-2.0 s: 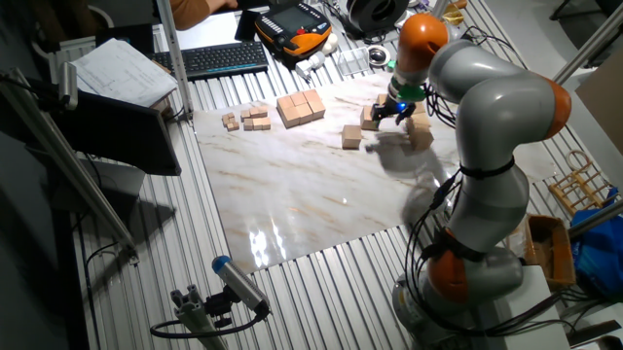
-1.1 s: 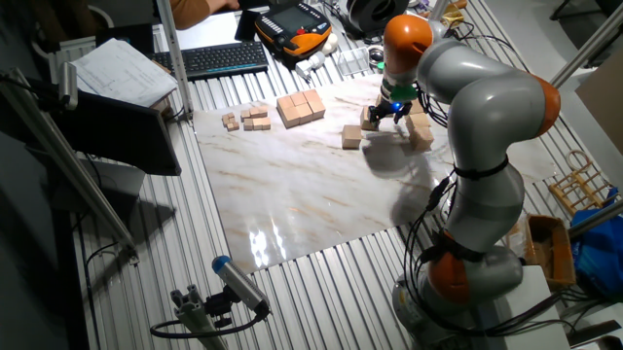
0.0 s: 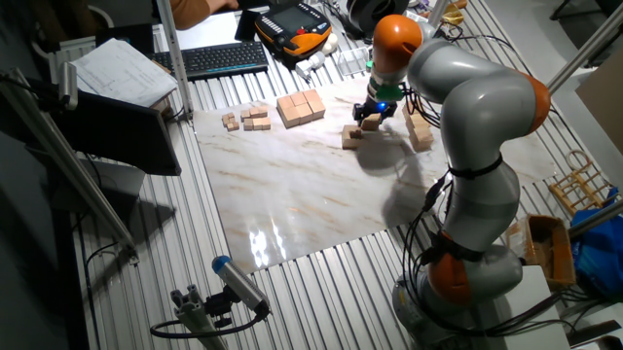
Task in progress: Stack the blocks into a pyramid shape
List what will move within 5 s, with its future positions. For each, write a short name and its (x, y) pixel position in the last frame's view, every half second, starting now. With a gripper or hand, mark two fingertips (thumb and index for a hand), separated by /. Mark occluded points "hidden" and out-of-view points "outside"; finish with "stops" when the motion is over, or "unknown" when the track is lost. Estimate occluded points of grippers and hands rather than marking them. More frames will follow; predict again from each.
gripper: (359, 125)/(377, 123) (356, 126)/(375, 125) (357, 127)/(375, 125) (357, 127)/(375, 125) (351, 126)/(370, 126) (348, 129)/(366, 129) (349, 129)/(367, 128) (349, 129)/(367, 129) (345, 128)/(363, 129) stops

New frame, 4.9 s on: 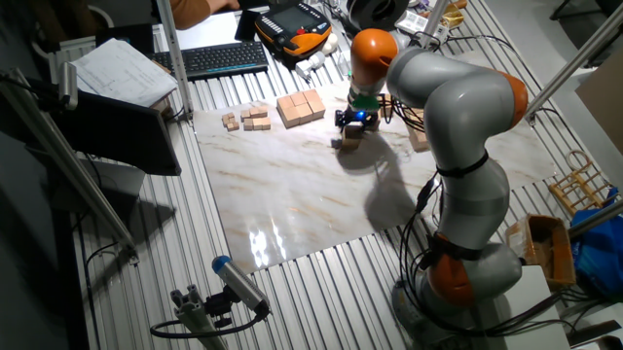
wooden cube: (351, 136) (351, 136) (355, 133) (368, 125) (386, 114) (394, 110) (400, 109) (401, 109) (402, 108) (411, 104) (416, 103)
human hand: (234, 8)/(239, 8) (234, 8)/(239, 8) (234, 8)/(239, 8) (234, 8)/(239, 8) (233, 8)/(239, 6) outside (199, 26)/(196, 34) stops
gripper: (341, 131)/(360, 131) (343, 134)/(359, 134) (347, 130)/(362, 129) (361, 123)/(376, 122) (375, 113)/(391, 111) (388, 109)/(403, 106) (392, 108)/(407, 105) (392, 109)/(408, 106) (392, 108)/(408, 106) (402, 98)/(417, 95) (413, 99)/(428, 96)

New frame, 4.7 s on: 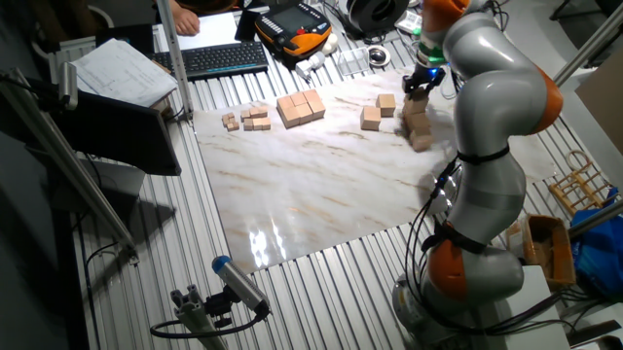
gripper: (407, 99)/(422, 96) (412, 101)/(427, 98) (412, 106)/(426, 102) (412, 107)/(427, 104) (412, 107)/(426, 104) (412, 108)/(427, 104) (411, 107)/(428, 104) (410, 103)/(431, 98) (402, 95)/(426, 92) (388, 99)/(413, 99) (379, 106)/(402, 108)

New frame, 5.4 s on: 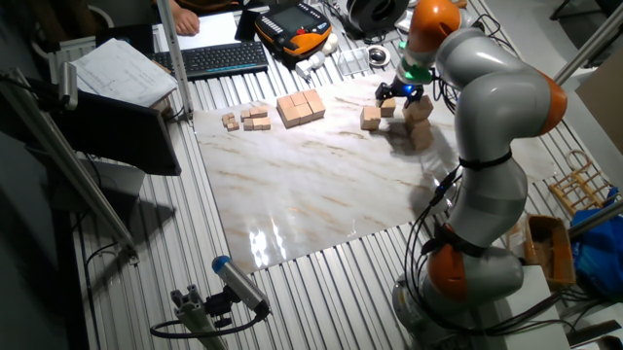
wooden cube: (370, 118) (370, 118) (370, 118) (370, 118) (373, 119) (376, 120) (387, 121) (396, 120) (396, 120) (396, 120) (402, 120)
gripper: (379, 106)/(402, 108) (379, 108)/(403, 106) (366, 109)/(389, 110) (361, 116)/(384, 115) (359, 117)/(381, 117) (363, 119)/(378, 118) (376, 121)/(392, 119) (388, 115)/(404, 113) stops

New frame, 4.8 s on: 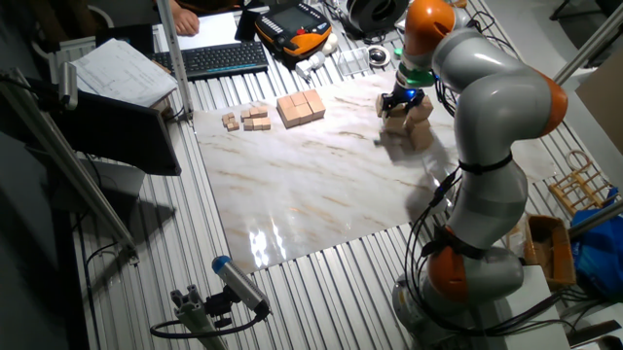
wooden cube: (396, 122) (412, 118) (419, 116) (427, 115) (426, 116) (424, 120) stops
gripper: (386, 117)/(402, 115) (401, 118)/(419, 115) (416, 119)/(432, 115) (419, 118)/(436, 113) (418, 118)/(434, 113) (416, 121)/(432, 116) (417, 125)/(433, 120) (418, 126)/(433, 121) (418, 126)/(433, 121) (416, 126)/(434, 121) (413, 122)/(435, 116)

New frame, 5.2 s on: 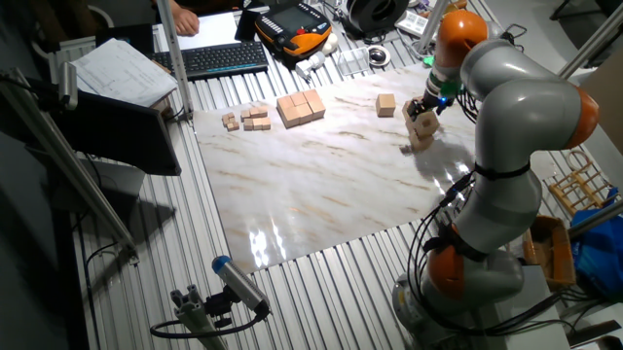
wooden cube: (386, 105) (386, 105) (386, 105) (386, 105) (386, 105) (386, 105) (386, 105) (386, 105) (385, 105) (388, 106) (400, 107)
gripper: (410, 119)/(433, 114) (400, 109)/(424, 105) (390, 100)/(413, 97) (386, 100)/(409, 99) (386, 101)/(409, 99) (384, 100)/(407, 98) (375, 99)/(398, 98) (372, 103)/(394, 102) (373, 104)/(392, 102) (377, 104)/(391, 103) (391, 103)/(405, 103)

